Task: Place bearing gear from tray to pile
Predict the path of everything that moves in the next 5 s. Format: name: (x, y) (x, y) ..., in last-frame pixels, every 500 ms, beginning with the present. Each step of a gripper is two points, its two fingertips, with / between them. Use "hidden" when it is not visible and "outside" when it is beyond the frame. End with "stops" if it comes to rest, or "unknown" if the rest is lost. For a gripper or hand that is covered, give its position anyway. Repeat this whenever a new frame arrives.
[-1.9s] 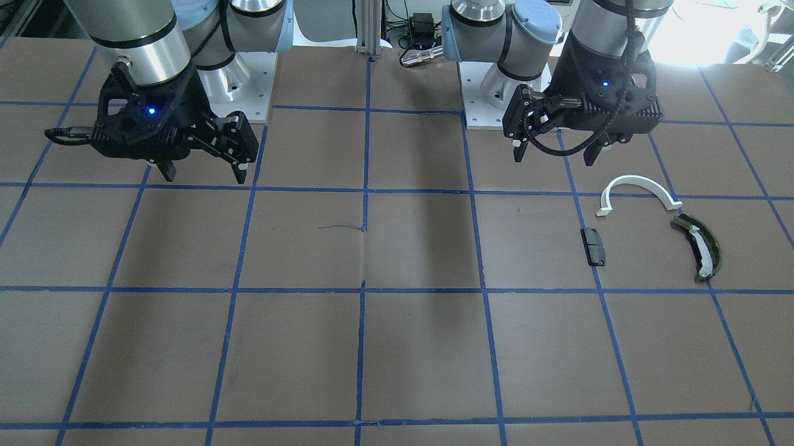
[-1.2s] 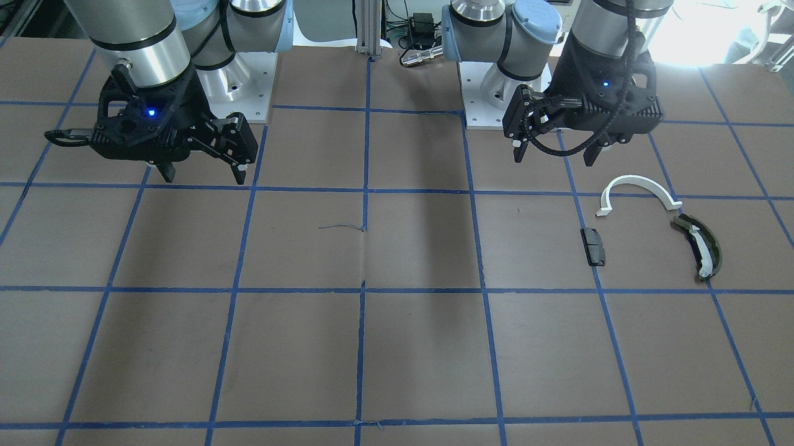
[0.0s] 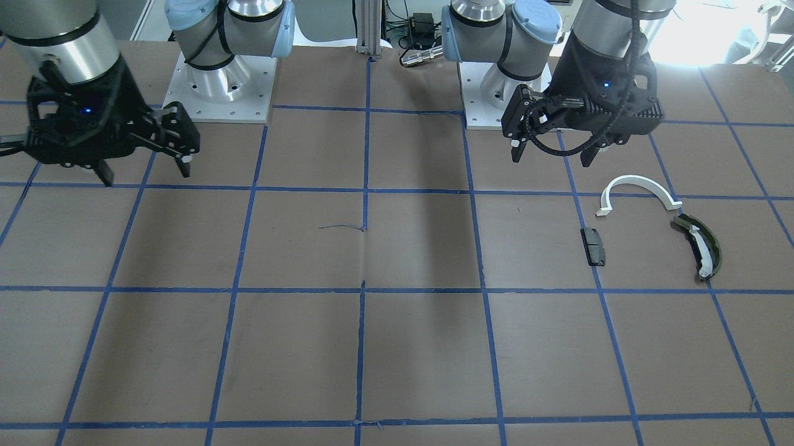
robot's right gripper: (181, 173)/(110, 181) (18, 186)/outside outside outside outside outside outside outside outside (102, 275)/(90, 286) (266, 276)/(254, 284)

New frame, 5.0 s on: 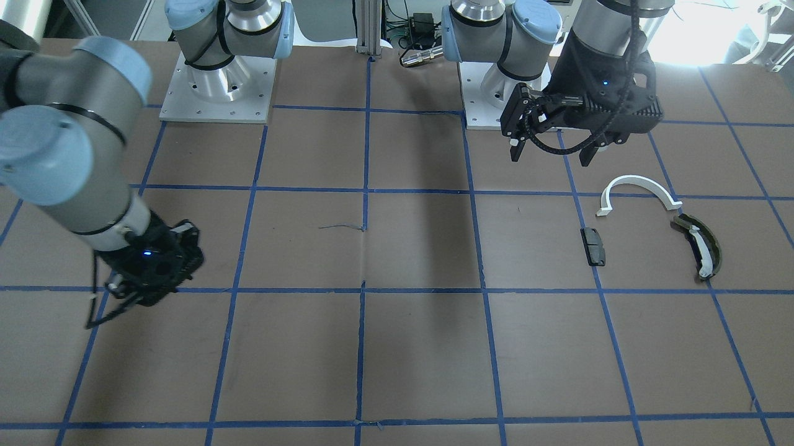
robot's left gripper: (579, 162)/(516, 158) (579, 162)/(516, 158) (579, 162)/(516, 158) (575, 165)/(513, 160) (509, 204)/(452, 197) (418, 249)/(366, 244) (388, 270)/(341, 267) (395, 280)/(353, 279) (395, 285)/(358, 285) (384, 288)/(366, 288) (408, 286)/(396, 286)
robot's right gripper: (253, 276)/(241, 284) (364, 273)/(353, 279) (372, 279)/(355, 288) (265, 285)/(213, 308) (37, 272)/outside outside outside outside outside outside outside

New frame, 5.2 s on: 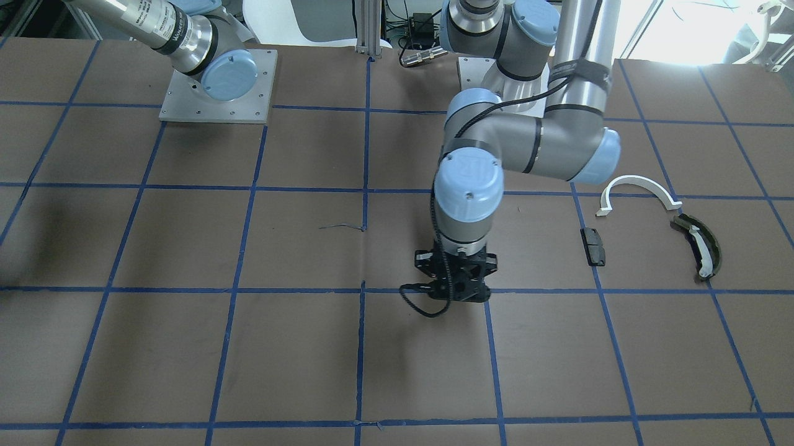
robot's left gripper: (454, 283)/(442, 282) (544, 261)/(532, 260) (622, 233)/(609, 232) (631, 219)/(621, 217) (632, 235)/(622, 233) (651, 246)/(626, 243) (667, 270)/(632, 263) (603, 293)/(566, 287) (470, 292)/(434, 289) (367, 288)/(334, 285) (351, 294)/(318, 293)
robot's right gripper: outside outside outside (163, 302)/(160, 304) (320, 291)/(317, 292) (353, 283)/(349, 284) (361, 286)/(333, 295) (308, 286)/(249, 296) (199, 234)/(127, 239) (182, 197)/(108, 205) (182, 196)/(109, 203)

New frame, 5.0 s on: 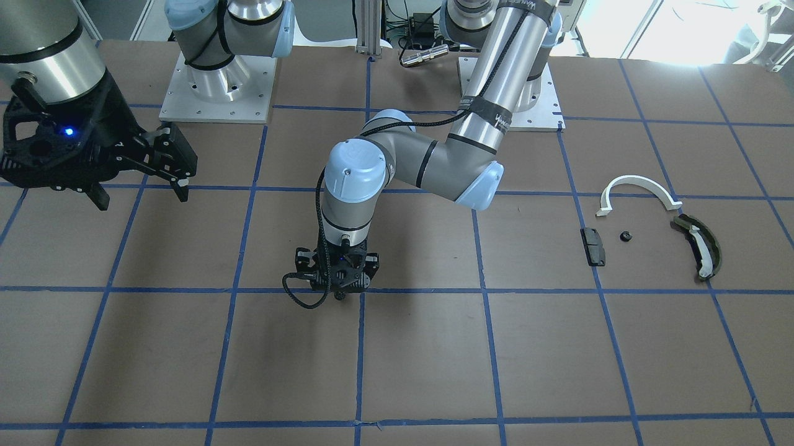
small black bearing gear: (339, 295) hidden hidden hidden hidden hidden hidden hidden hidden (639, 237) (639, 237)
robot's left gripper: (350, 293)/(317, 292) (353, 297)/(325, 297) (350, 298)/(339, 297) (448, 299)/(436, 298) (619, 270)/(606, 269) (678, 234)/(668, 232) (661, 233)/(651, 231) (650, 236)/(641, 234) (645, 238)/(635, 235) (662, 240)/(638, 235) (672, 223)/(636, 218)

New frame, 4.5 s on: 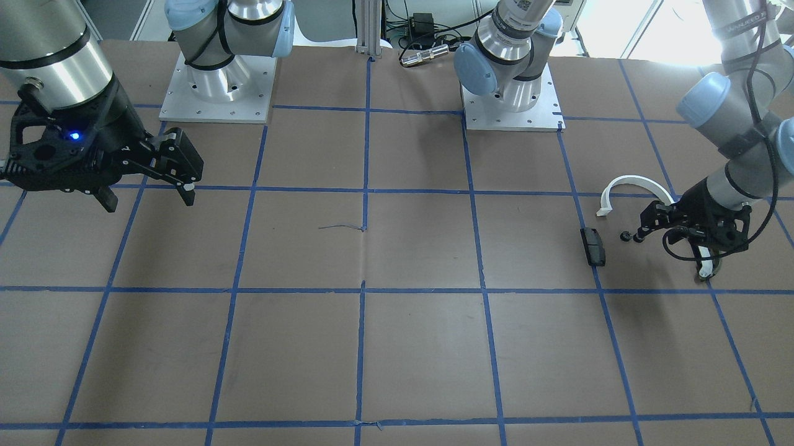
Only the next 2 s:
robot's left gripper: (664, 240)/(638, 235) (671, 220)/(634, 216) (620, 168)/(568, 167) (589, 152)/(531, 148) (581, 155)/(524, 149)

